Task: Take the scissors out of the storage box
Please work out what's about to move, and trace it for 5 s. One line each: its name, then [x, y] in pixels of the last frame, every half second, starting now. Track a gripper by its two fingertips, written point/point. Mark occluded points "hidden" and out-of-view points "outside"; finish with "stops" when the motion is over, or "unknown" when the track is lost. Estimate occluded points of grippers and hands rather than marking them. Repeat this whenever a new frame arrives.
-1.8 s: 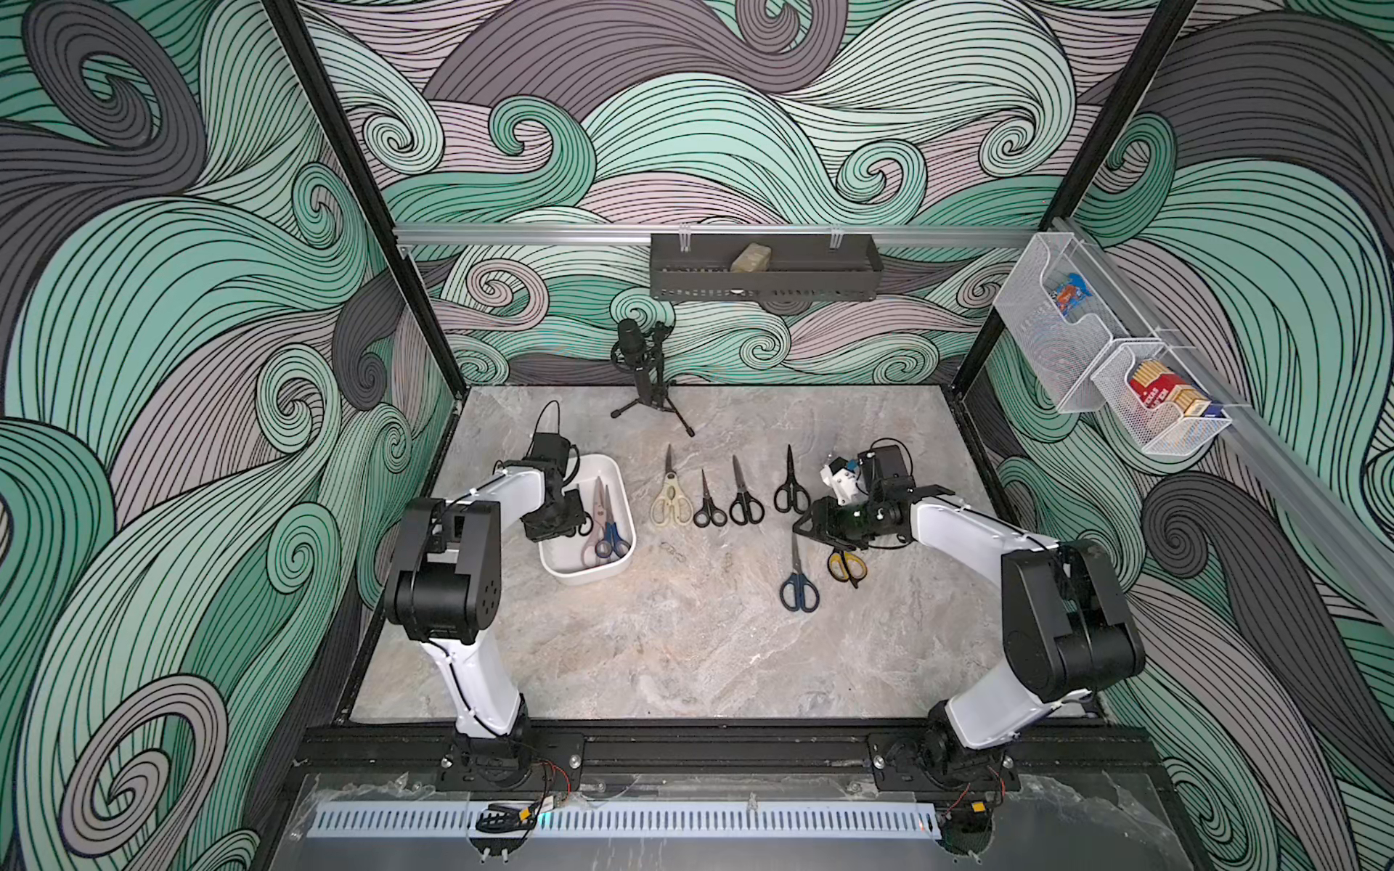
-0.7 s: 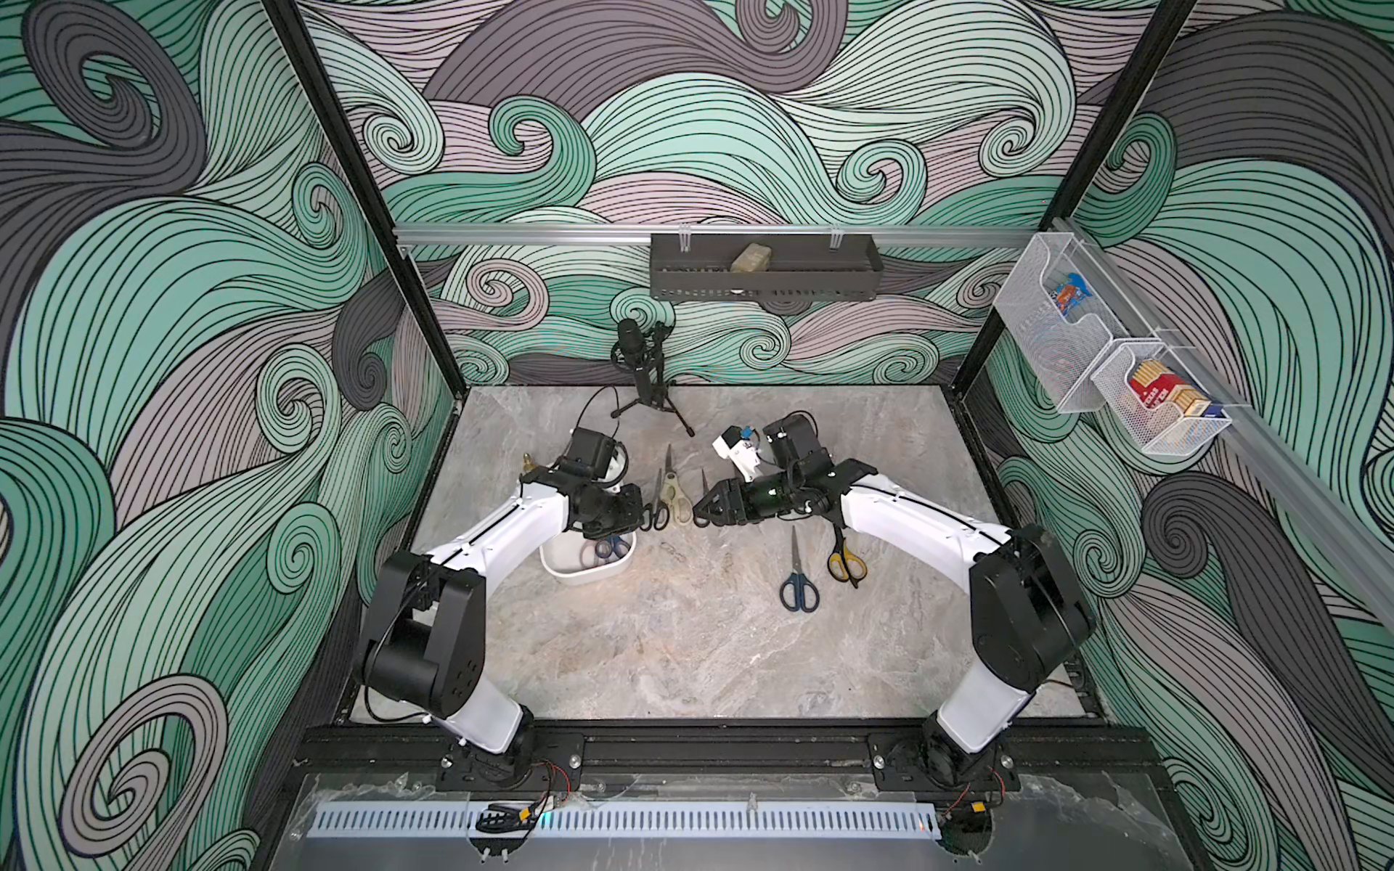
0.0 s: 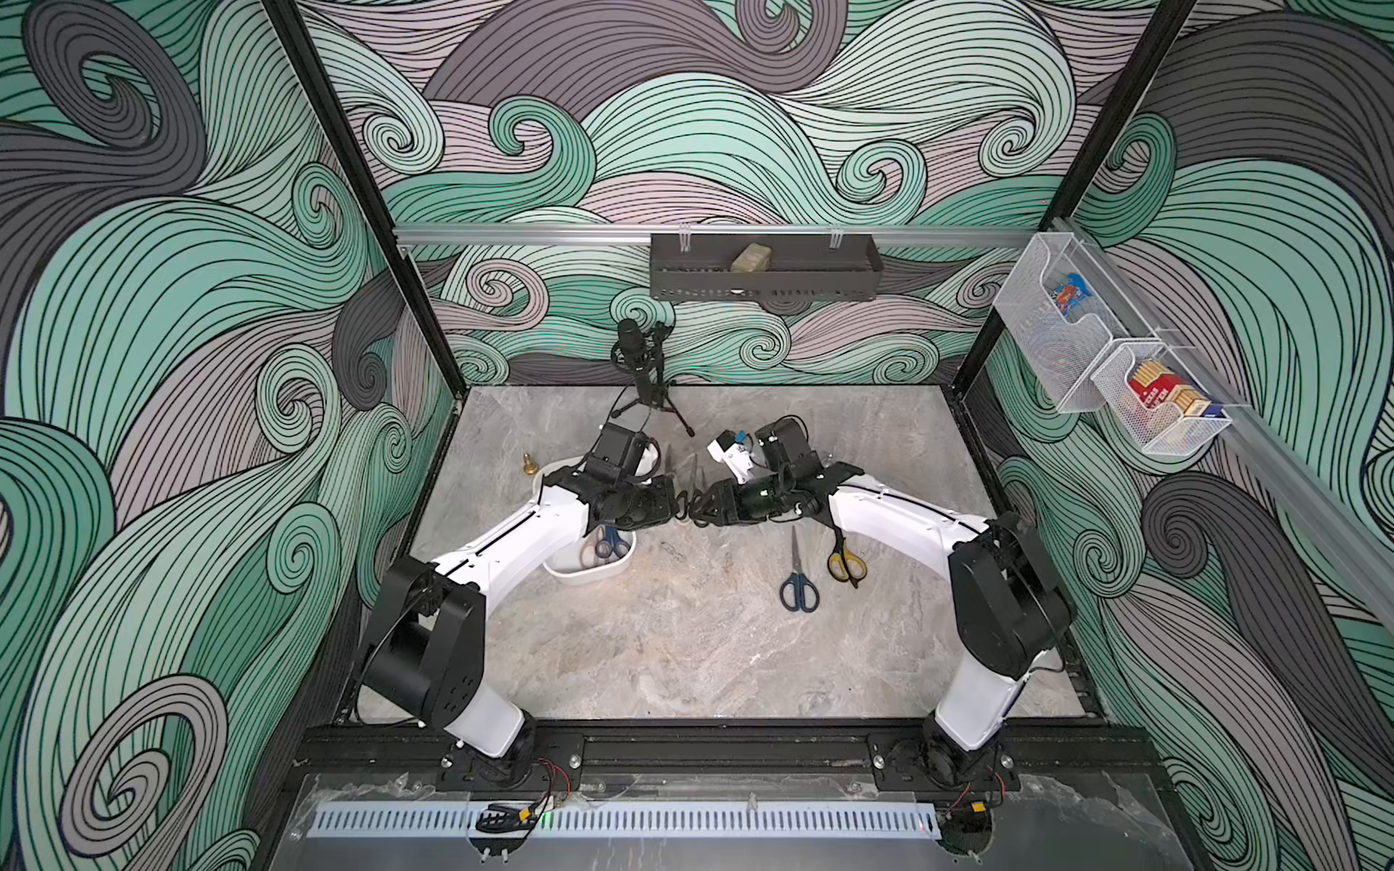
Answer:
small black scissors: [690, 496] [694, 500] [705, 507] [732, 545] [747, 570] [748, 574] stops
robot's left gripper: [676, 510]/[678, 510] [674, 511]/[684, 508] [660, 500]/[686, 493] [594, 497]/[632, 470] [587, 504]/[627, 480] [579, 500]/[619, 478] [574, 502]/[614, 479] [571, 501]/[611, 480] [572, 529]/[592, 521] [567, 552]/[585, 548] [576, 539]/[595, 535]
robot's right gripper: [689, 514]/[701, 515] [693, 513]/[697, 513] [701, 512]/[704, 512] [741, 555]/[744, 555] [751, 578]/[754, 579] [753, 588]/[756, 590] [756, 593]/[765, 599] [757, 581]/[772, 589] [741, 531]/[756, 537] [749, 530]/[763, 537] [754, 537]/[767, 546]

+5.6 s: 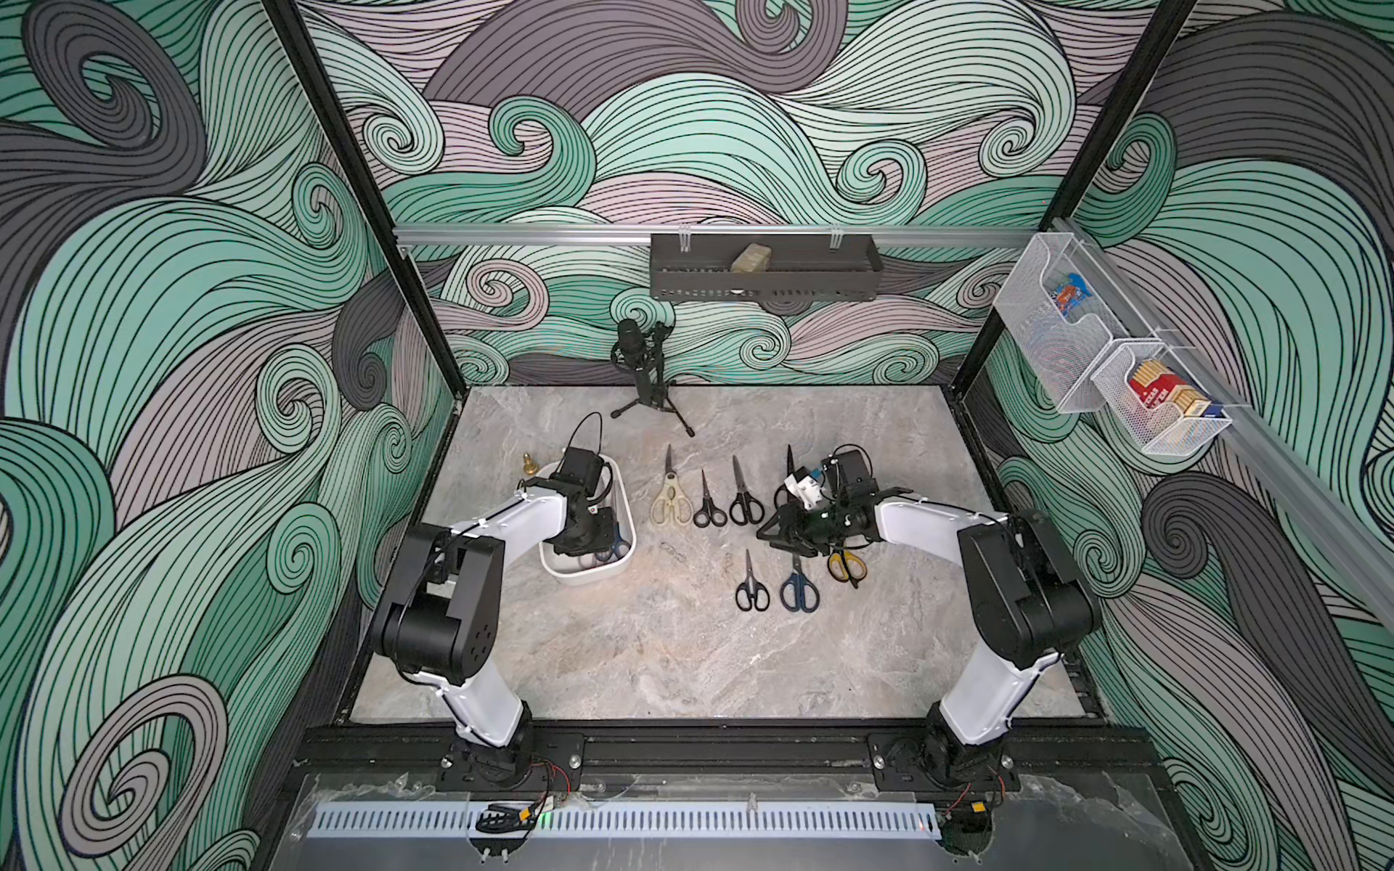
blue-handled scissors: [612, 529] [609, 523] [606, 517] [606, 514] [604, 517] [603, 519] [604, 520] [605, 518] [602, 513] [632, 515] [685, 544]
robot's left gripper: [593, 546]/[605, 544] [592, 544]/[603, 543] [591, 536]/[593, 536] [581, 535]/[595, 533] [582, 538]/[597, 535] [584, 544]/[597, 542] [585, 547]/[597, 545] [590, 546]/[595, 545] [585, 540]/[590, 539] [613, 529]/[617, 529] [676, 578]/[680, 580]
robot's right gripper: [758, 535]/[771, 543] [759, 534]/[772, 543] [759, 535]/[772, 543] [759, 535]/[772, 543] [758, 535]/[772, 543] [758, 535]/[772, 543] [758, 535]/[772, 543] [758, 536]/[772, 544] [755, 531]/[767, 539] [721, 514]/[734, 519] [741, 509]/[755, 516]

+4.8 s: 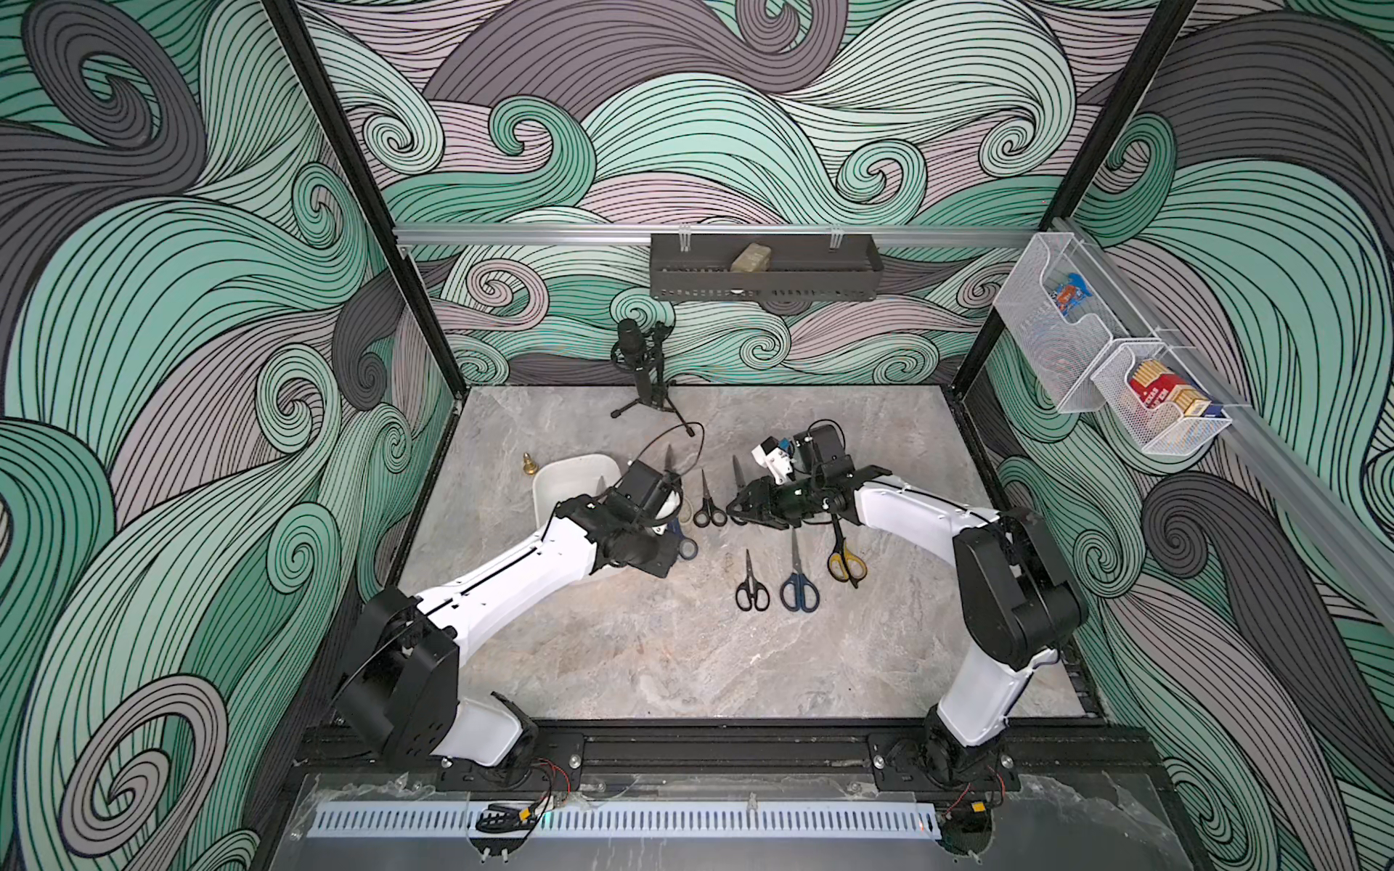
blue-handled scissors: [677, 529] [696, 567] [709, 588] stops
robot's left gripper: [660, 551]/[664, 553] [691, 615]/[694, 618] [693, 608]/[697, 611] [691, 591]/[707, 602] [626, 510]/[646, 514] [581, 529]/[601, 528] [563, 541]/[577, 540] [565, 548]/[580, 547] [573, 537]/[584, 536] stops
robot's right gripper: [728, 510]/[741, 516] [759, 513]/[772, 521] [768, 515]/[781, 523] [769, 514]/[783, 522] [769, 514]/[782, 522] [768, 516]/[782, 524] [767, 524]/[780, 532] stops

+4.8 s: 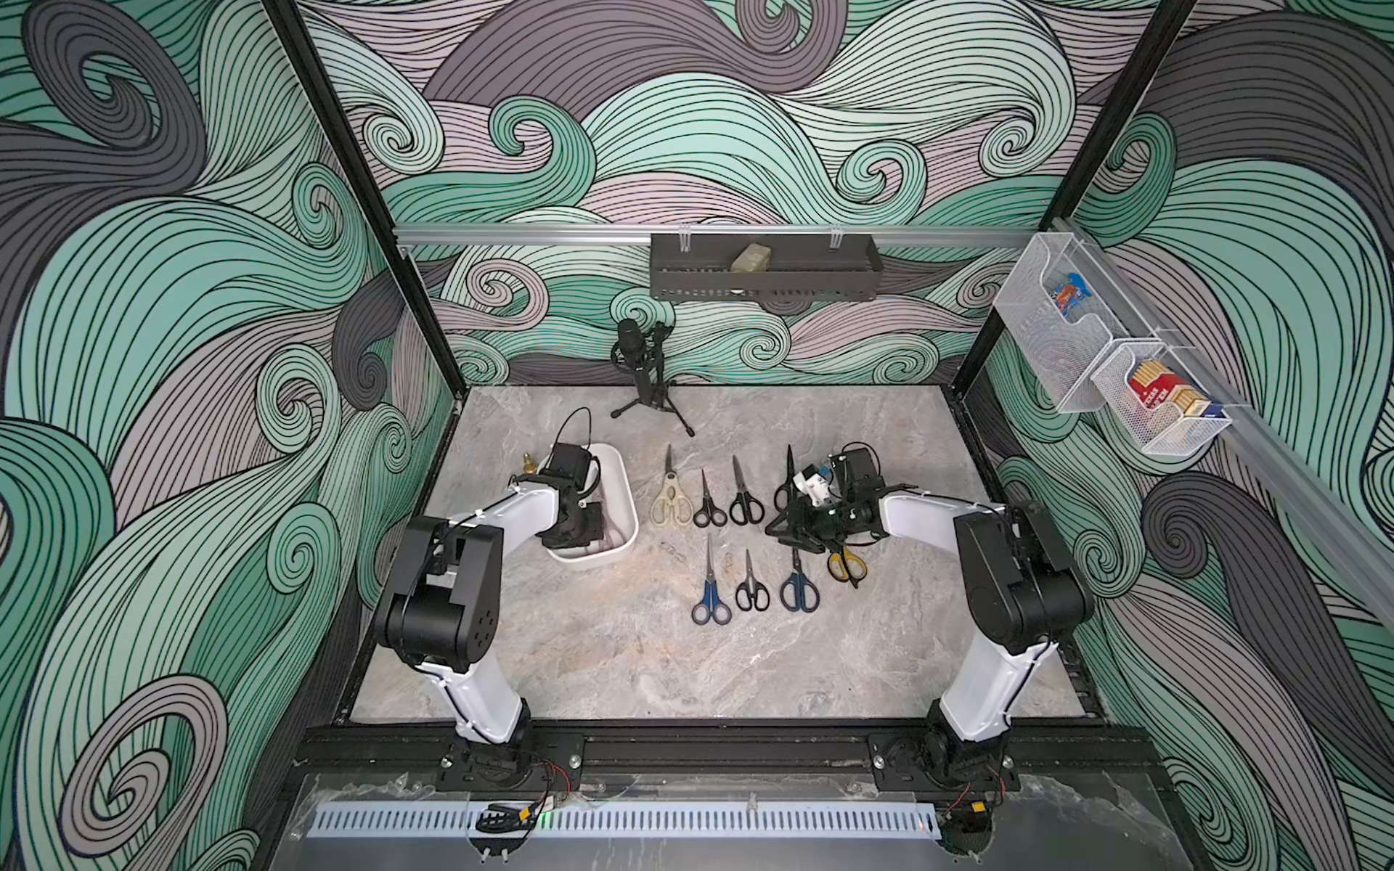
pink scissors: [603, 514] [603, 514] [599, 520] [594, 537] [599, 556] [601, 563] [600, 563] [597, 553] stops
white storage box: [588, 503] [588, 503] [585, 509] [581, 526] [584, 545] [585, 553] [585, 552] [582, 542] stops
robot's left gripper: [585, 538]/[586, 537] [578, 536]/[594, 534] [579, 539]/[593, 537] [577, 568]/[593, 564] [603, 604]/[618, 598] [580, 573]/[598, 569] [583, 576]/[599, 572] [581, 560]/[595, 555] [571, 538]/[587, 533] [568, 586]/[584, 581] [574, 579]/[590, 573]

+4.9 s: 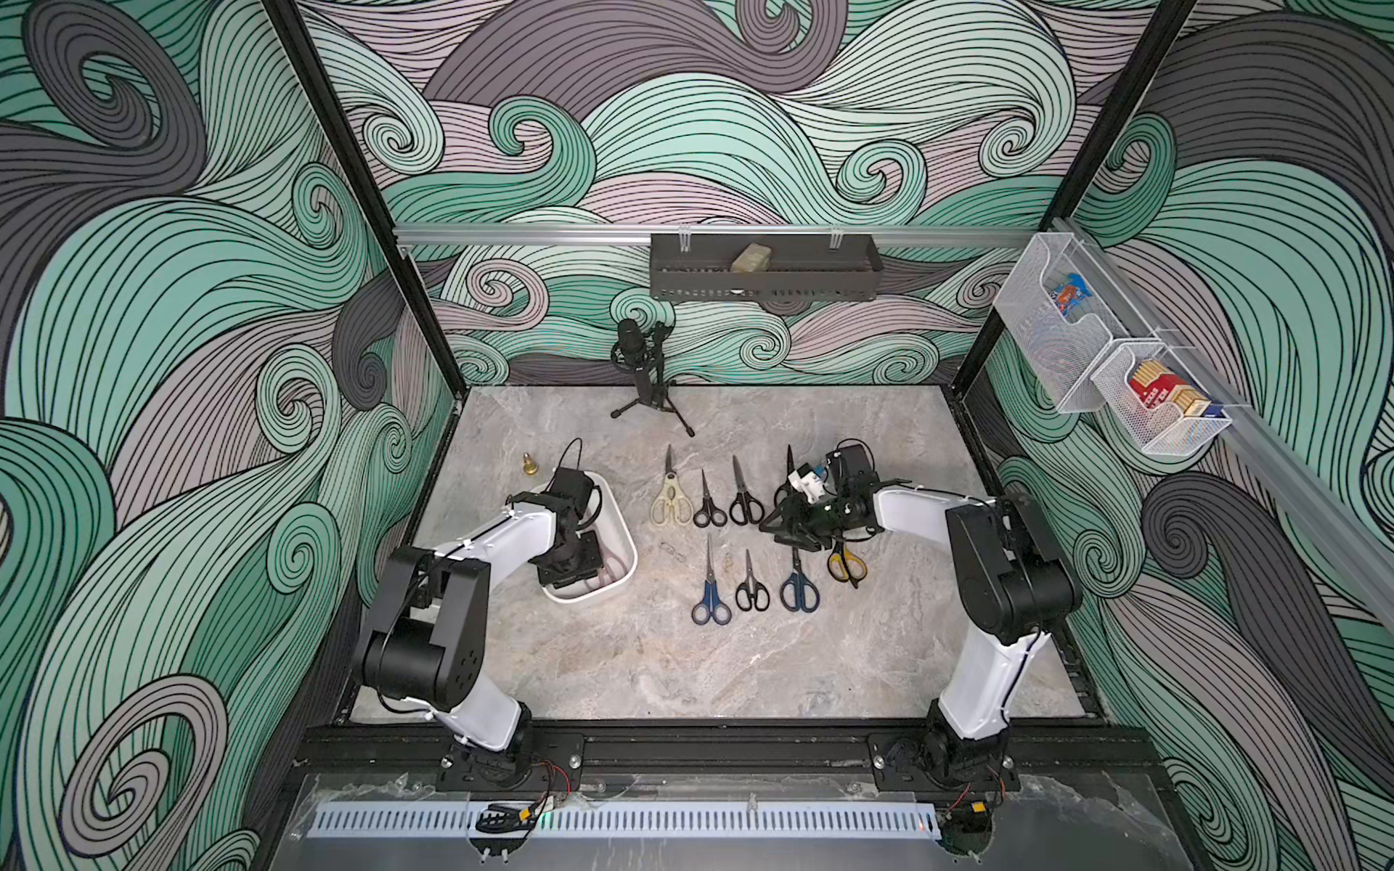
pink scissors: [595, 551] [593, 549] [590, 547] [587, 544] [584, 527] [586, 510] [643, 541] [656, 565] [661, 587] [664, 603] [664, 603]
robot's left gripper: [573, 580]/[589, 575] [577, 578]/[591, 574] [585, 567]/[588, 567] [582, 564]/[584, 564] [578, 543]/[581, 543] [574, 526]/[577, 525] [654, 552]/[656, 553] [659, 600]/[661, 601] [653, 620]/[655, 621] [645, 624]/[651, 627] [649, 574]/[666, 581]
robot's right gripper: [760, 528]/[775, 539] [760, 528]/[775, 539] [760, 528]/[775, 539] [760, 528]/[775, 539] [759, 528]/[775, 539] [759, 510]/[774, 519] [761, 510]/[776, 518] [767, 523]/[783, 531] [769, 525]/[785, 532] [772, 523]/[788, 531] [800, 499]/[819, 507]

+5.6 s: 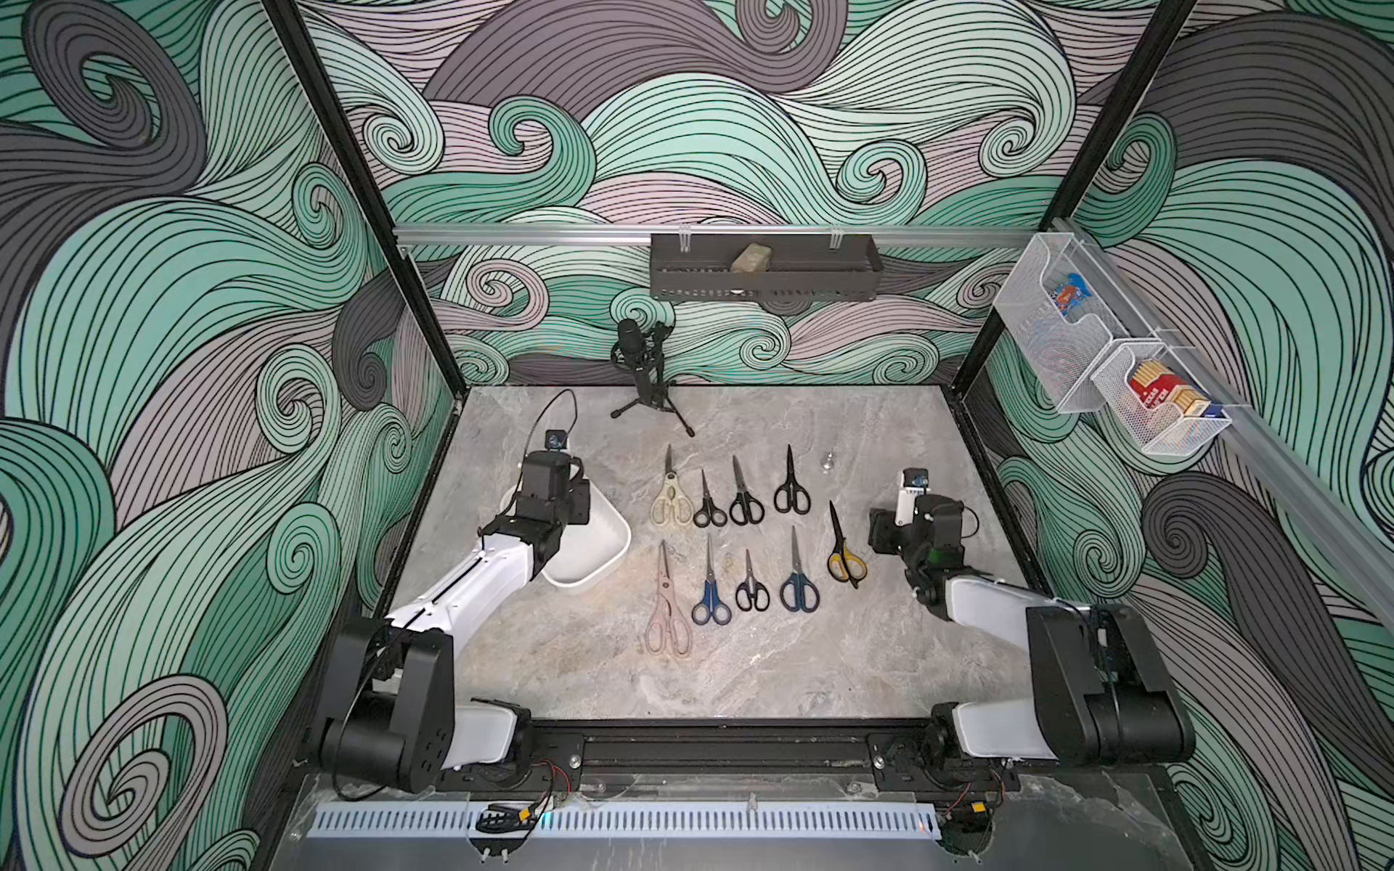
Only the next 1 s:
robot's left gripper: [552, 486]/[582, 486] [516, 507]/[546, 502] [527, 489]/[555, 486]
robot's right gripper: [870, 511]/[902, 512] [887, 491]/[944, 498] [890, 487]/[948, 494]

